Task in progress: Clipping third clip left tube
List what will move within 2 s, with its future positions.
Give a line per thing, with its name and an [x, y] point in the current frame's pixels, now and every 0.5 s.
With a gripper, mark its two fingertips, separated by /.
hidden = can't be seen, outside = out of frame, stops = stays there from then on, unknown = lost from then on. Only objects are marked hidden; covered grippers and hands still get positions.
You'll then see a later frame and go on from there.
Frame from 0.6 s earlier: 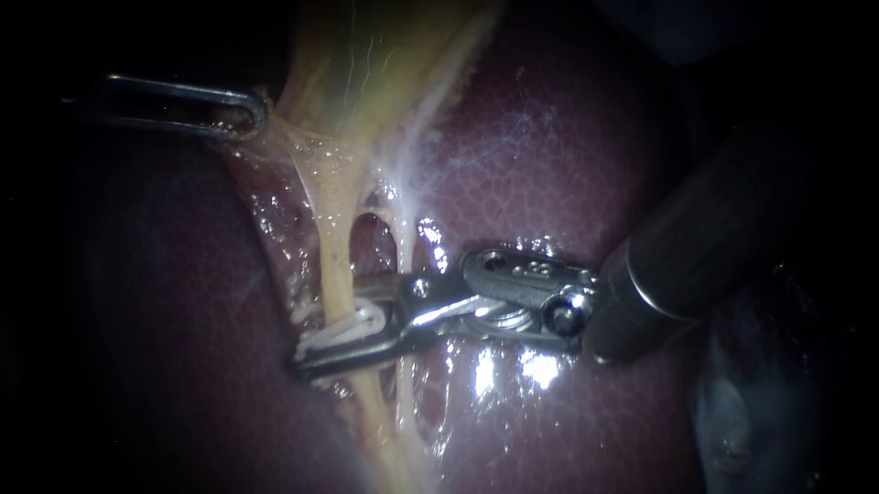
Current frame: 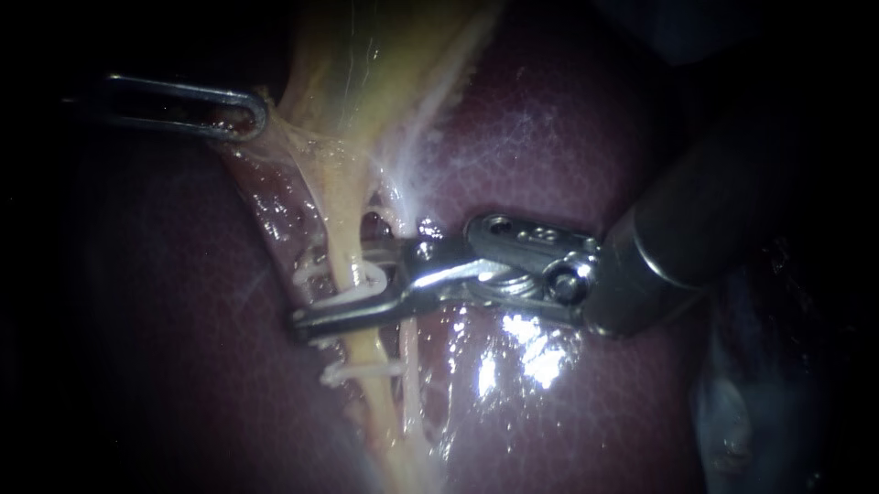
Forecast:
white surgical clip: [341, 287] [334, 259] [331, 236] [332, 227] [337, 227]
right gripper: [293, 327]/[301, 266] [281, 297]/[292, 241] [276, 270]/[285, 223] [277, 255]/[284, 219] [281, 247]/[287, 223]

